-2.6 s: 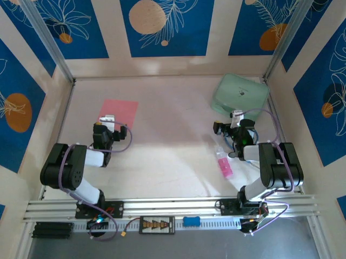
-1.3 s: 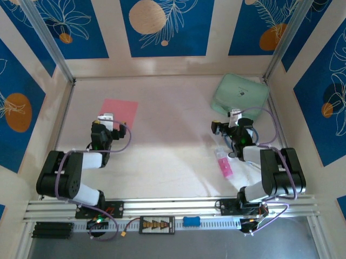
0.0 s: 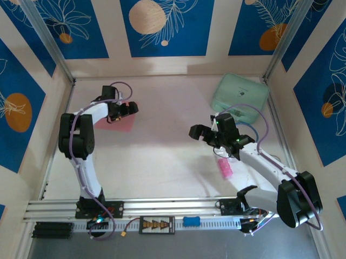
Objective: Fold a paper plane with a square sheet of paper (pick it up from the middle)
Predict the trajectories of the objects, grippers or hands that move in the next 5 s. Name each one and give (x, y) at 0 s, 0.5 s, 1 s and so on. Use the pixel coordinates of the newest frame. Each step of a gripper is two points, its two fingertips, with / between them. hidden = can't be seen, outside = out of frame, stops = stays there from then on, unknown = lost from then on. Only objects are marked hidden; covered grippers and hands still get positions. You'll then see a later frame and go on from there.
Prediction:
pink square paper sheet: (117, 115) (123, 125) (146, 144) (148, 148) (150, 149) (155, 151) stops
robot's left gripper: (121, 116)/(135, 111) (127, 127)/(140, 119) (151, 150)/(166, 144) (143, 137)/(160, 139) (144, 146)/(160, 145) (150, 150)/(167, 147) (145, 145)/(163, 145) (146, 147)/(165, 147) (146, 149)/(165, 149) stops
robot's right gripper: (192, 132)/(206, 138) (192, 136)/(207, 143) (196, 137)/(211, 142) (195, 135)/(207, 142) (197, 133)/(208, 141) (196, 137)/(207, 145) (191, 141)/(204, 149) (190, 143)/(204, 151) (191, 142)/(204, 150) (191, 143)/(205, 152) (192, 144)/(205, 153)

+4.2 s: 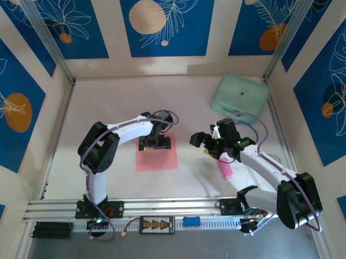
pink square paper sheet: (156, 152) (156, 152) (156, 152) (156, 152) (155, 153) (155, 153) (163, 151) (181, 145) (187, 146) (181, 152) (177, 154)
robot's left gripper: (146, 150)/(165, 149) (147, 151)/(165, 150) (147, 151)/(164, 150) (146, 151)/(164, 150) (145, 153)/(164, 152) (147, 153)/(162, 152) (159, 151)/(165, 151) (181, 141)/(185, 140) (184, 150)/(188, 148) (174, 153)/(182, 150) (167, 152)/(174, 151)
robot's right gripper: (191, 143)/(205, 151) (192, 144)/(205, 153) (192, 144)/(205, 153) (192, 144)/(205, 153) (192, 144)/(205, 153) (192, 144)/(205, 153) (197, 140)/(212, 149) (209, 139)/(220, 147) (203, 140)/(212, 149) (196, 145)/(206, 153) (191, 147)/(201, 154)

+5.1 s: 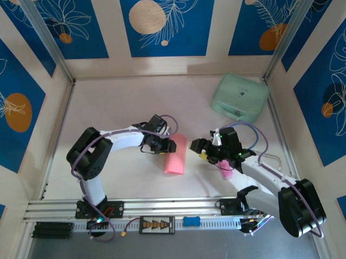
robot's right gripper: (190, 147)/(200, 154) (190, 147)/(199, 153) (190, 153)/(193, 155) (182, 156)/(183, 156) (183, 156)/(183, 156) (185, 156)/(186, 156) (185, 156)/(185, 156) (185, 156)/(186, 156) (196, 141)/(199, 143) (202, 148)/(205, 150) (201, 150)/(204, 152)

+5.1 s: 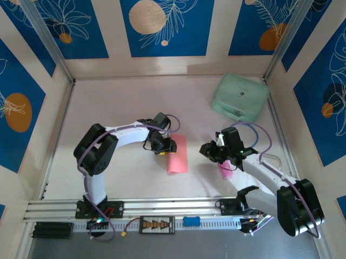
robot's right gripper: (200, 151)/(203, 153) (199, 153)/(202, 155) (199, 153)/(202, 155) (199, 153)/(202, 155) (199, 153)/(202, 155) (196, 155)/(198, 156) (191, 152)/(192, 152) (199, 149)/(199, 150) (188, 151)/(188, 151) (182, 153)/(183, 153) (183, 152)/(183, 153)

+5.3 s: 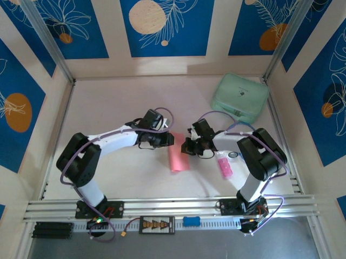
robot's left gripper: (170, 144)/(173, 143) (176, 146)/(177, 146) (172, 153)/(172, 153) (174, 151)/(174, 150) (172, 158)/(172, 158) (175, 157)/(175, 157) (173, 162)/(173, 162) (176, 160)/(176, 160) (173, 167)/(173, 166) (175, 167)/(175, 167) (172, 172)/(172, 172)

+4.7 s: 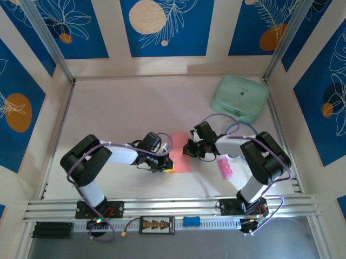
robot's left gripper: (173, 170)/(173, 170) (171, 174)/(171, 174) (169, 163)/(169, 163) (168, 150)/(169, 149) (168, 151)/(168, 151) (169, 145)/(169, 145) (167, 146)/(167, 146) (167, 144)/(168, 144) (167, 141)/(168, 141) (167, 138)/(168, 138) (165, 136)/(166, 136)

